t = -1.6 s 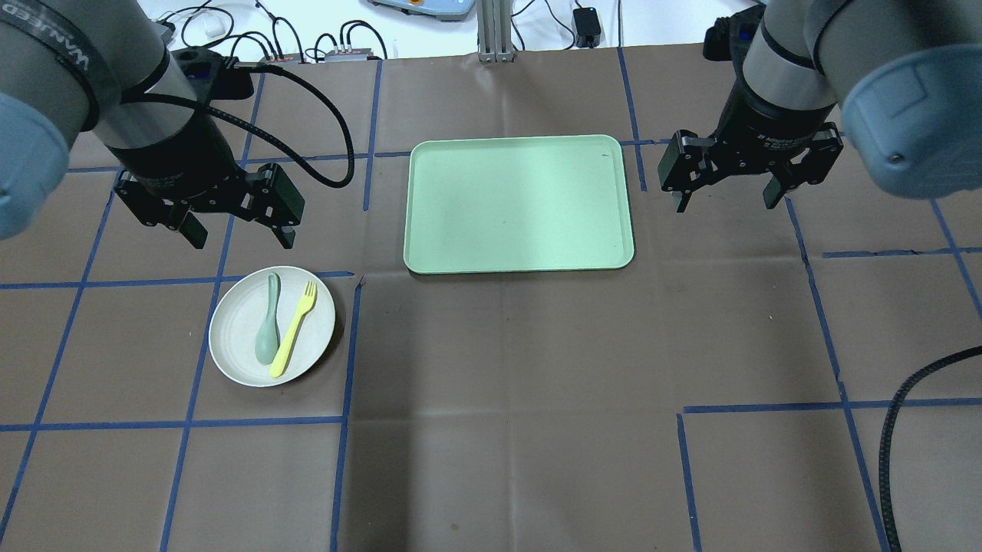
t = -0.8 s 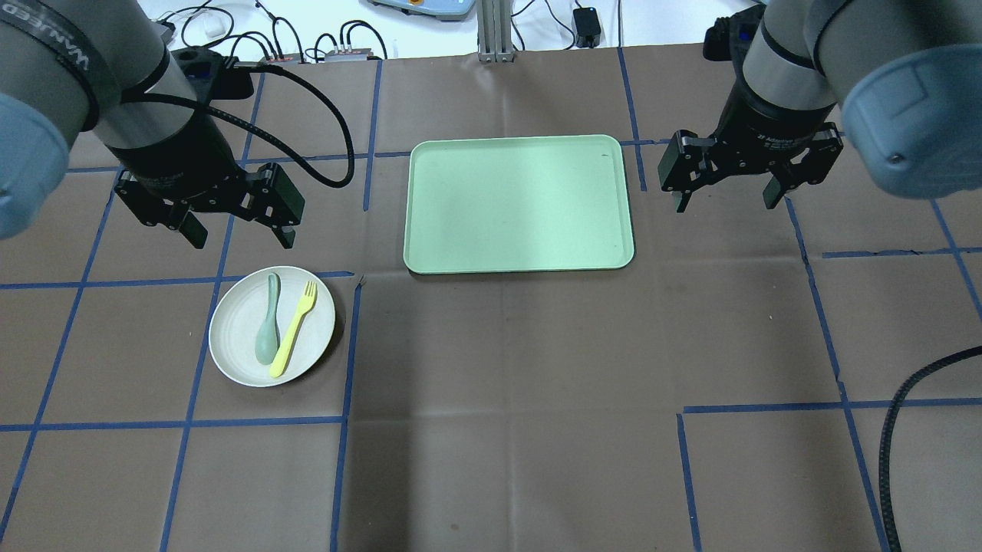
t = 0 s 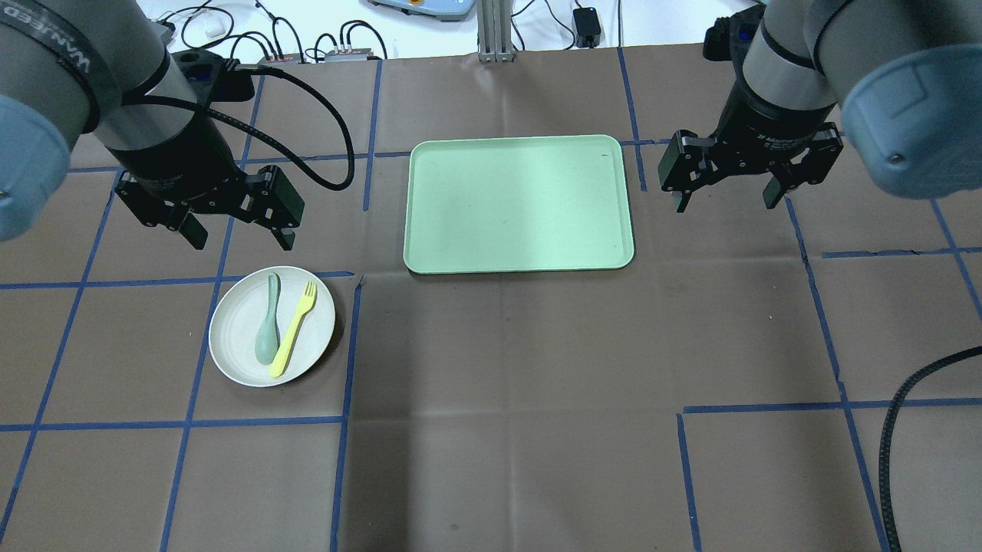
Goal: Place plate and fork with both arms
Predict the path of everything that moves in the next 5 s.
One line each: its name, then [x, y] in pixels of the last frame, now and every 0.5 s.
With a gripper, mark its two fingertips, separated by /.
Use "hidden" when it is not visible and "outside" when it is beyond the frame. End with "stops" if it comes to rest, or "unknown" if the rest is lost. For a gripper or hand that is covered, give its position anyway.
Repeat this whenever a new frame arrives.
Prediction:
white round plate: [272, 325] [272, 325] [272, 325] [272, 325] [272, 325] [272, 325] [272, 325] [272, 324] [272, 314] [299, 283] [369, 235]
yellow plastic fork: [293, 328] [293, 328] [293, 328] [293, 328] [293, 328] [293, 328] [293, 328] [293, 326] [292, 311] [318, 279] [384, 233]
pale green spoon: [268, 320] [268, 320] [268, 320] [268, 320] [268, 320] [268, 320] [268, 320] [269, 320] [275, 317] [302, 286] [369, 239]
robot's left gripper: [204, 243]/[282, 246] [156, 276]/[223, 283] [156, 292]/[212, 297] [175, 300]/[219, 299] [191, 308]/[229, 303] [203, 312]/[232, 308] [211, 317]/[233, 314] [221, 317]/[226, 316] [220, 311]/[221, 311] [240, 289]/[241, 288] [310, 234]/[311, 234]

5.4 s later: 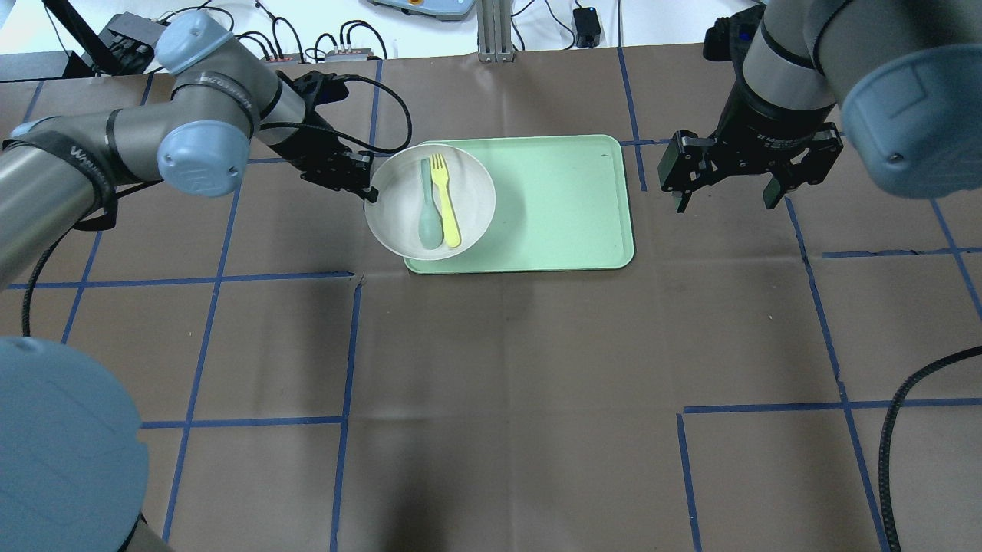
white round plate: [430, 201] [474, 194] [490, 191] [500, 189] [505, 192] stops
yellow plastic fork: [445, 201] [488, 194] [503, 192] [513, 191] [517, 193] stops
pale green spoon: [428, 205] [471, 197] [487, 195] [498, 194] [502, 196] stops
robot's left gripper: [368, 198]/[370, 198] [423, 185]/[424, 185] [440, 181]/[442, 181] [446, 183]/[448, 183] [452, 185]/[454, 185] [446, 184]/[461, 182] [410, 170]/[457, 162] [303, 182]/[369, 181] [219, 271]/[299, 277] [202, 292]/[281, 294] [206, 277]/[283, 279]
robot's right gripper: [682, 204]/[764, 201] [682, 205]/[764, 201] [682, 205]/[764, 201] [682, 205]/[764, 202] [682, 205]/[764, 201] [682, 204]/[764, 201] [682, 204]/[764, 201] [682, 204]/[764, 201] [678, 201]/[759, 199] [650, 182]/[727, 181] [594, 152]/[666, 152]

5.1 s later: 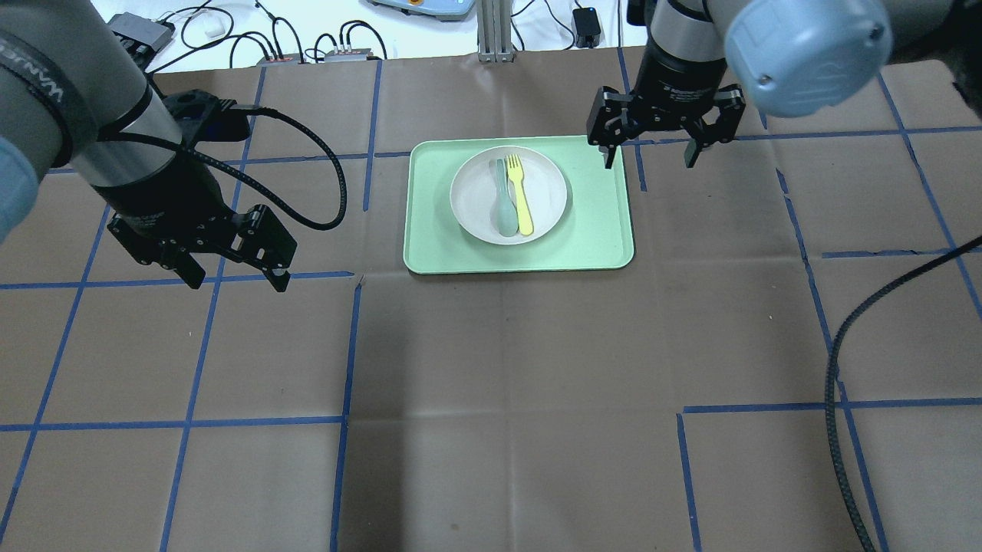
robot's right gripper: [580, 146]/[650, 145] [519, 136]/[581, 135] [514, 151]/[571, 149] [515, 167]/[567, 165] [518, 181]/[552, 179] [519, 191]/[543, 190] [518, 195]/[543, 194] [517, 201]/[541, 199] [516, 203]/[537, 201] stops

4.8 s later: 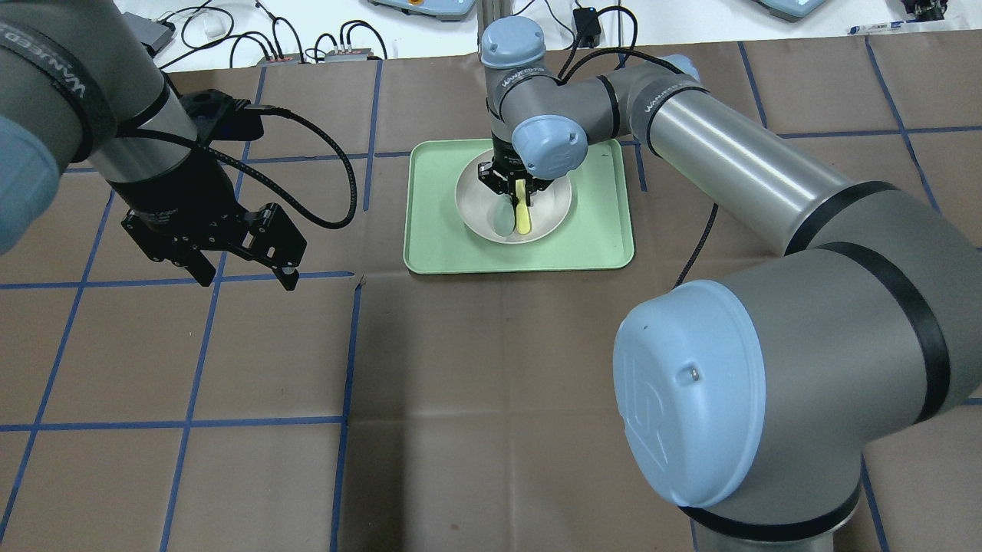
yellow plastic fork: [520, 195] [517, 185] [528, 172] [558, 167] [586, 172] [589, 181] [592, 190] stops
robot's right gripper: [521, 201]/[531, 200] [518, 194]/[528, 193] [521, 175]/[532, 175] [557, 167]/[568, 167] [593, 181]/[604, 181] [598, 195]/[609, 195] [597, 200]/[607, 200] [590, 183]/[631, 183] [607, 163]/[666, 159] [657, 182]/[728, 176] [684, 202]/[764, 197]

